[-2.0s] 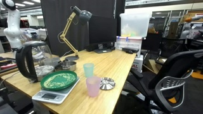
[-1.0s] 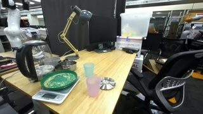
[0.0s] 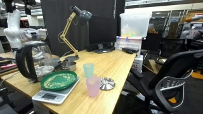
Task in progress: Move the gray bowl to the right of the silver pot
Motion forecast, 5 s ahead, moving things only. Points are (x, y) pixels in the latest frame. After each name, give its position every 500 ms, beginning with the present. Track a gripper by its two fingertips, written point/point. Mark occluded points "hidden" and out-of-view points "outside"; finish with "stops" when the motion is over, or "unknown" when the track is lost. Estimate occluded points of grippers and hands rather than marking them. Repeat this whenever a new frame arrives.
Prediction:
gripper: (28, 14)/(10, 12) (36, 27)/(21, 26) (37, 27)/(22, 27) (37, 29)/(23, 28) (47, 38)/(35, 37) (53, 47)/(42, 47) (58, 55)/(47, 54) (58, 55)/(47, 55) (58, 56)/(47, 56) (62, 60)/(52, 60) (63, 64)/(53, 64)

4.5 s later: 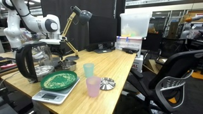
gray bowl: (52, 63) (52, 63) (52, 63) (52, 63) (52, 63) (56, 56) (62, 48) (68, 48) (74, 48) (79, 52) (84, 56)
gripper: (62, 60)/(52, 60) (63, 64)/(53, 64) (63, 65)/(56, 64) (62, 64)/(60, 64) (61, 64)/(60, 64) (64, 57)/(63, 57) (70, 49)/(69, 49) (78, 50)/(78, 50) (79, 50)/(79, 50) (80, 51)/(80, 51) (92, 57)/(92, 56)

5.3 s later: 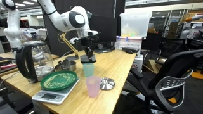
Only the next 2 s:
gray bowl: (88, 59) (88, 62) (88, 65) stops
gripper: (91, 62)/(91, 62) (91, 65)/(90, 65) (92, 64)/(90, 63) (92, 60)/(89, 59) (90, 56)/(86, 54)

